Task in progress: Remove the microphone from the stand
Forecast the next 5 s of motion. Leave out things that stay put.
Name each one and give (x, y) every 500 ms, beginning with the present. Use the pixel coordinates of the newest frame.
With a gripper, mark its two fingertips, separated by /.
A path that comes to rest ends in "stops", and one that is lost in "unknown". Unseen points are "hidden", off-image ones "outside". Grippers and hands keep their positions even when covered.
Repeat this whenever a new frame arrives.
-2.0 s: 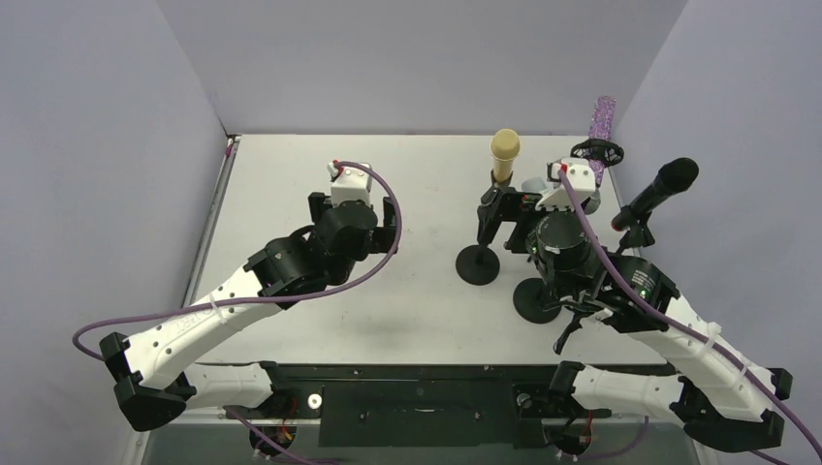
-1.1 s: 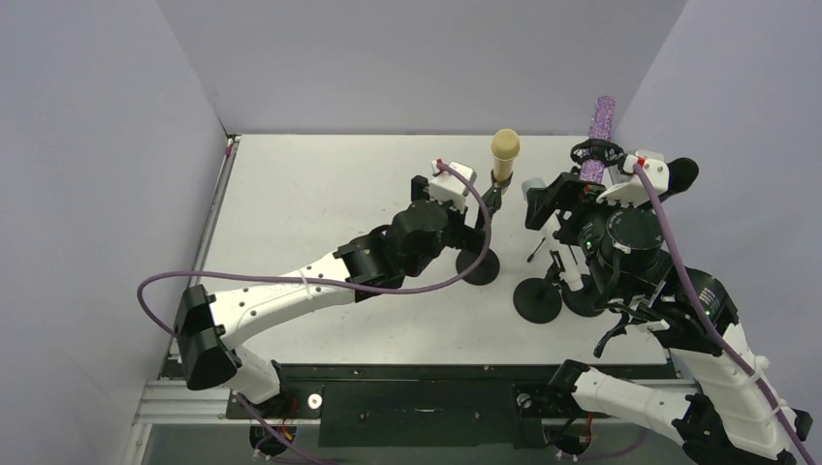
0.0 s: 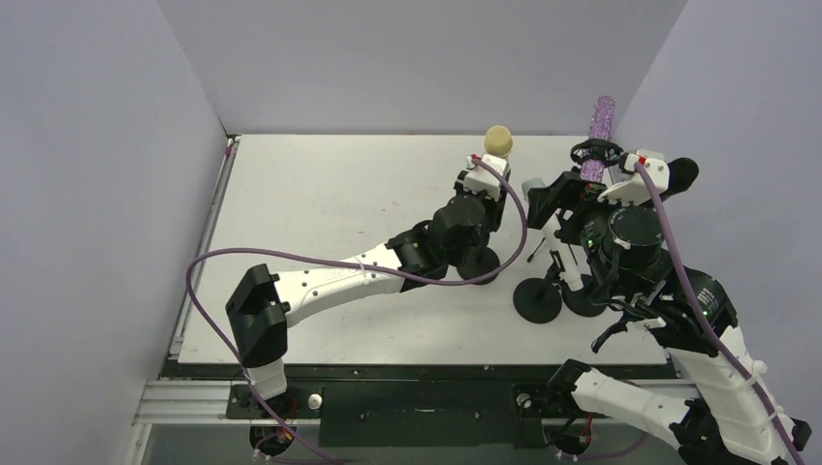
beige microphone: (496, 162) (488, 163) (486, 149) (479, 140) stops
black round-base stand with spring clip: (483, 236) (453, 238) (412, 241) (399, 239) (396, 239) (405, 244) stops
robot's left gripper: (488, 188)/(499, 192) (451, 184)/(461, 189) (406, 185)/(417, 189) (386, 188)/(397, 192) (385, 191)/(396, 195) (399, 195)/(409, 201) (386, 172)/(397, 177) (380, 175)/(391, 178) (382, 170)/(392, 172) stops
robot's right gripper: (529, 189)/(574, 200) (510, 187)/(554, 196) (488, 191)/(532, 197) (468, 194)/(511, 198) (452, 198)/(493, 200) (443, 208)/(482, 208) (419, 249)/(455, 236) (395, 254)/(426, 237) (390, 250)/(412, 238) (395, 243)/(403, 239) (394, 244)/(402, 240)

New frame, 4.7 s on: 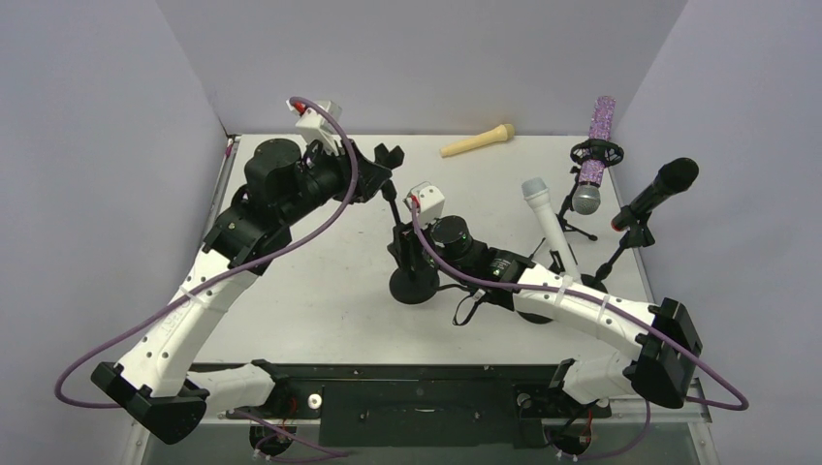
black round-base stand with spring clip: (405, 239) (406, 244) (408, 252) (400, 246) (396, 240) (397, 240) (398, 235) (410, 225) (412, 188) stops
robot's left gripper: (378, 167)/(388, 169) (379, 168)/(389, 170) (381, 165)/(390, 170) (380, 166)/(388, 171) (368, 163)/(378, 164) (368, 160)/(377, 161) (367, 156)/(377, 157) (352, 158)/(384, 162) (367, 209)/(391, 223) (408, 217)/(426, 233) (421, 225)/(423, 226)
robot's right gripper: (391, 246)/(405, 238) (394, 247)/(400, 243) (394, 261)/(397, 257) (387, 266)/(400, 249) (386, 238)/(414, 224) (384, 237)/(396, 231) (387, 236)/(393, 232) (399, 230)/(406, 227) (402, 194)/(408, 192) stops

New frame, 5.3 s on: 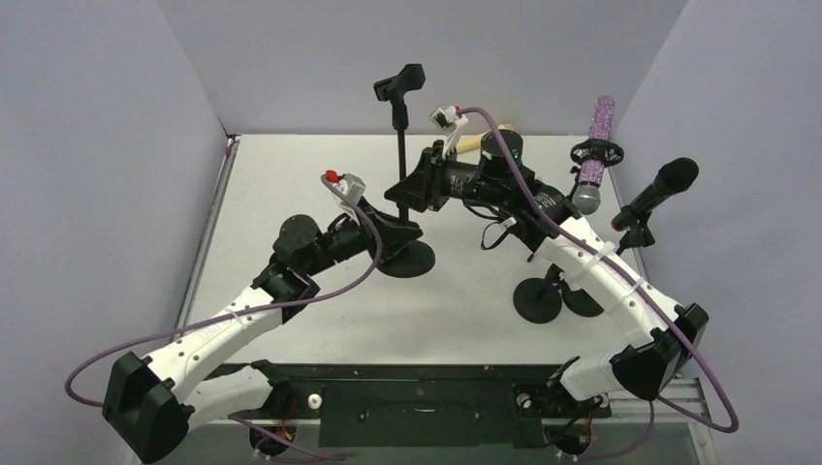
black round-base stand with spring clip: (405, 185) (403, 180) (403, 182) (403, 184) (405, 189) (408, 202) (408, 213) (399, 196) (388, 182) (387, 162) (388, 154)
robot's left gripper: (420, 227)/(421, 229) (412, 218)/(415, 220) (411, 220)/(413, 222) (414, 223)/(416, 225) (420, 235)/(422, 237) (414, 227)/(416, 229) (418, 224)/(421, 227) (403, 206)/(406, 207) (386, 186)/(389, 187) (389, 168)/(392, 168) (389, 160)/(392, 161)
robot's right gripper: (387, 193)/(391, 191) (382, 191)/(406, 185) (394, 186)/(415, 183) (395, 190)/(406, 188) (398, 200)/(401, 197) (391, 207)/(412, 194) (397, 193)/(417, 189) (396, 199)/(427, 192) (428, 199)/(459, 195) (451, 198)/(483, 197) (456, 196)/(488, 195)

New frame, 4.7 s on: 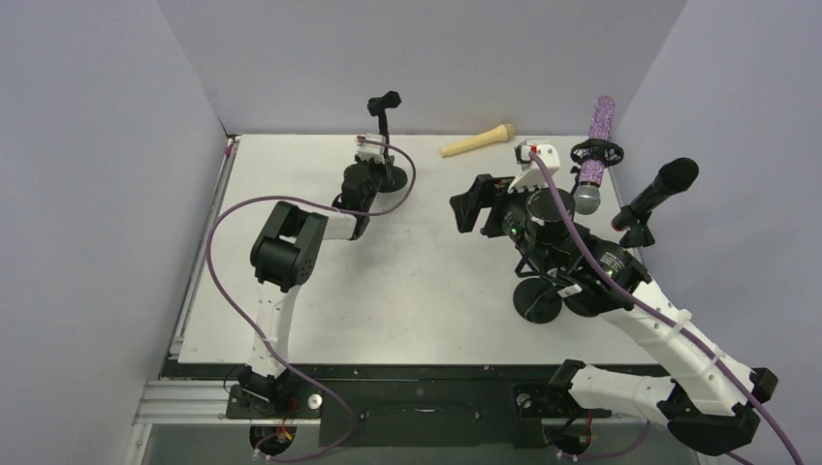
black round-base stand with spring clip: (388, 149) (387, 158) (387, 167) stops
white microphone: hidden hidden hidden hidden hidden (552, 232) (552, 232) (553, 232) (555, 232) (512, 224) (438, 214)
short black round-base stand: (541, 290) (541, 290) (541, 290) (541, 290) (541, 290) (541, 290) (541, 290) (540, 290) (539, 290) (500, 279) (435, 274)
robot's left gripper: (388, 156)/(391, 156) (389, 163)/(392, 163) (387, 162)/(396, 164) (372, 157)/(401, 162) (356, 163)/(389, 165) (410, 190)/(441, 196) (497, 215)/(522, 217) (538, 220)/(561, 222) (558, 222)/(564, 222) (514, 214)/(521, 215) (438, 204)/(444, 203)
robot's right gripper: (455, 197)/(486, 196) (456, 197)/(487, 196) (456, 202)/(487, 201) (457, 203)/(489, 203) (477, 205)/(513, 207) (522, 216)/(559, 222) (542, 203)/(578, 213) (552, 199)/(588, 208) (550, 200)/(586, 208) (518, 202)/(554, 207) (458, 222)/(491, 217)

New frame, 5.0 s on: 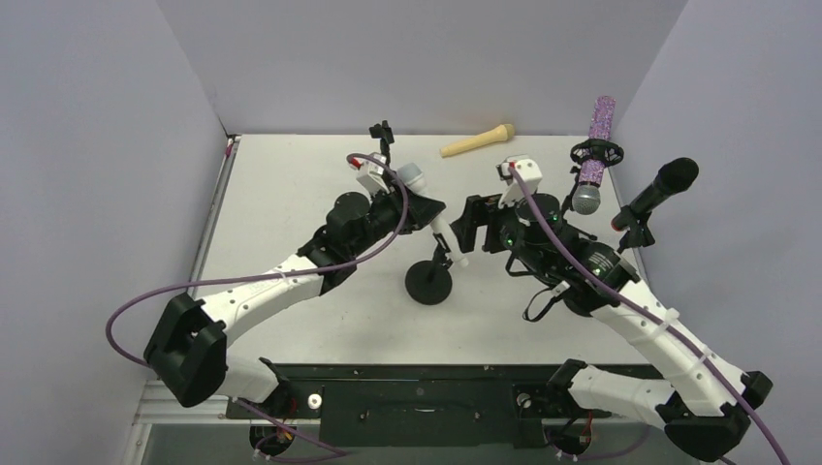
white microphone: (433, 213) (410, 215) (394, 216) (391, 218) (387, 217) (382, 216) (379, 213) (375, 208) (354, 183) (334, 154) (328, 153)
short black round-base stand: (430, 274) (417, 278) (408, 281) stops
robot's left gripper: (435, 204)/(441, 203) (406, 210)/(411, 209) (400, 213)/(405, 211) (399, 215)/(403, 213) (393, 215)/(397, 213) (389, 214)/(392, 212) (384, 212)/(388, 211) (383, 208)/(386, 206) (377, 203)/(380, 201) (333, 144)/(337, 142) (329, 146)/(334, 144)
robot's right gripper: (455, 223)/(487, 218) (406, 255)/(435, 239) (390, 257)/(417, 239) (397, 251)/(411, 243) (394, 252)/(405, 245) (392, 251)/(403, 244) (390, 250)/(400, 244) (391, 249)/(402, 243) (391, 249)/(402, 243) (406, 261)/(416, 255) (408, 260)/(418, 255)

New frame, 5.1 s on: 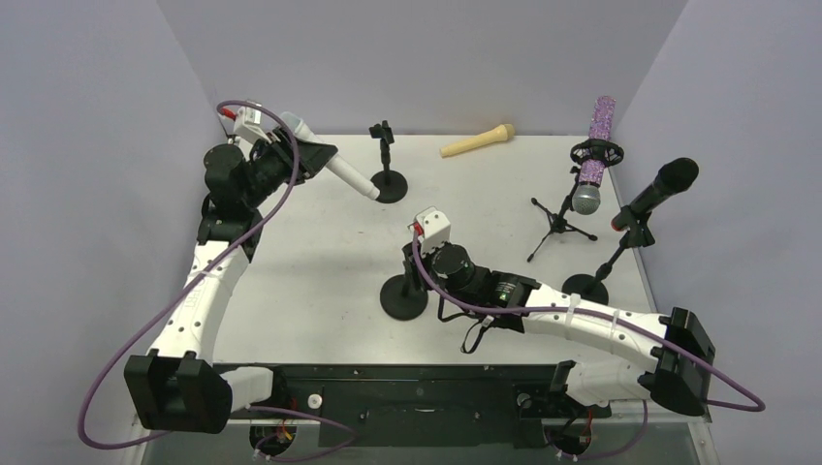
white microphone: (327, 154) (340, 183) (360, 196) (401, 202) (457, 192) (467, 198) (464, 192) (458, 181) (449, 164) (451, 166) (453, 173)
short black round-base stand: (405, 285) (425, 284) (446, 281) (468, 272) (495, 273) (510, 281) (507, 283) (506, 283) (505, 282) (491, 275) (447, 254)
robot's left gripper: (327, 149)/(332, 147) (342, 178)/(350, 177) (345, 189)/(355, 190) (404, 195)/(414, 199) (461, 176)/(468, 183) (464, 183)/(467, 191) (465, 187)/(468, 196) (461, 190)/(466, 206) (457, 188)/(467, 211) (429, 168)/(454, 196) (347, 190)/(385, 200)
robot's right gripper: (409, 260)/(419, 255) (423, 259)/(433, 254) (445, 254)/(455, 250) (468, 238)/(480, 235) (508, 240)/(521, 238) (521, 243)/(534, 242) (517, 244)/(530, 242) (516, 244)/(529, 242) (516, 244)/(529, 242) (503, 238)/(515, 236) (450, 219)/(461, 217)

